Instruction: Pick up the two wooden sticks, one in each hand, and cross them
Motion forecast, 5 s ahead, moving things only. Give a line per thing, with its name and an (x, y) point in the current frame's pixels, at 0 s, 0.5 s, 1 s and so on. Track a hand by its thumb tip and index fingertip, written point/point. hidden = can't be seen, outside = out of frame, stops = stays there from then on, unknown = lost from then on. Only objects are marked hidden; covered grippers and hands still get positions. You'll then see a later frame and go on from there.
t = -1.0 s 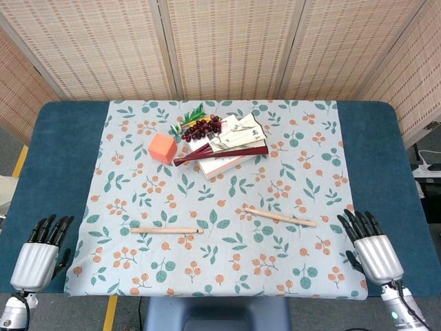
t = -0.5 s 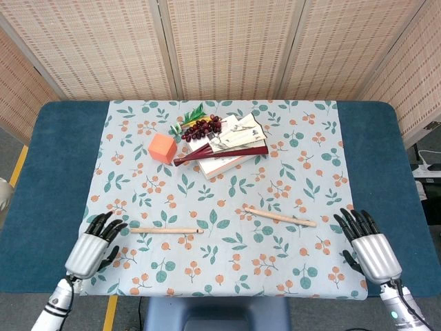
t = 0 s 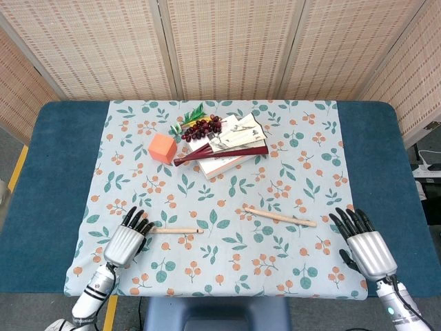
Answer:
wooden stick: (167, 230) (164, 230) (164, 227) (163, 223) (154, 221) (153, 221) (152, 220) (148, 211) (159, 201) (181, 218) (188, 222)
wooden stick: (280, 217) (280, 217) (280, 217) (280, 217) (280, 217) (282, 216) (281, 215) (267, 216) (223, 241) (209, 232) (226, 226)
left robot hand: (145, 239)/(153, 224) (147, 234)/(152, 223) (147, 232)/(152, 221) (147, 229)/(150, 219) (138, 226)/(141, 216) (137, 226)/(141, 216) (136, 225)/(139, 215) (132, 218)/(135, 207) (147, 209)/(150, 198) (164, 226)/(168, 214) (167, 231)/(170, 219)
right robot hand: (340, 250)/(330, 214) (344, 251)/(333, 215) (339, 246)/(329, 211) (318, 236)/(307, 208) (289, 222)/(284, 205) (291, 220)/(287, 208) (289, 219)/(285, 208) (280, 225)/(275, 211) (243, 247)/(234, 235) (229, 237)/(221, 225) (240, 230)/(234, 218)

